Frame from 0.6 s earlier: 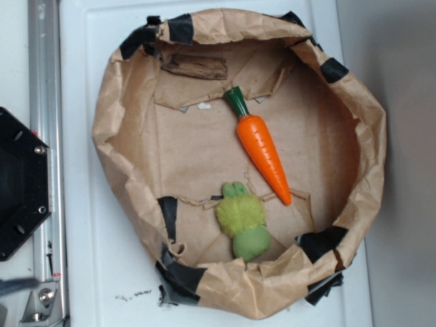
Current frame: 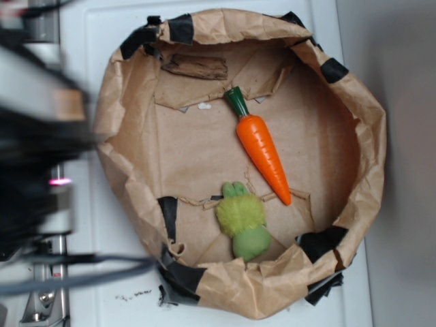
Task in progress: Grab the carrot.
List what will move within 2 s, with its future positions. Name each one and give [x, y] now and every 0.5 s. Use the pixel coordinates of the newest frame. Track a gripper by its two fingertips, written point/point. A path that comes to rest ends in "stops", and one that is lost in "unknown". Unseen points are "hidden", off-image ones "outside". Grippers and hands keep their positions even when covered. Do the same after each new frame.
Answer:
orange plastic carrot: [260, 146] [260, 146] [260, 151] [263, 157] [268, 144]
black robot gripper: outside outside [257, 119]/[239, 181] [270, 134]/[253, 177] [272, 126]/[256, 159]

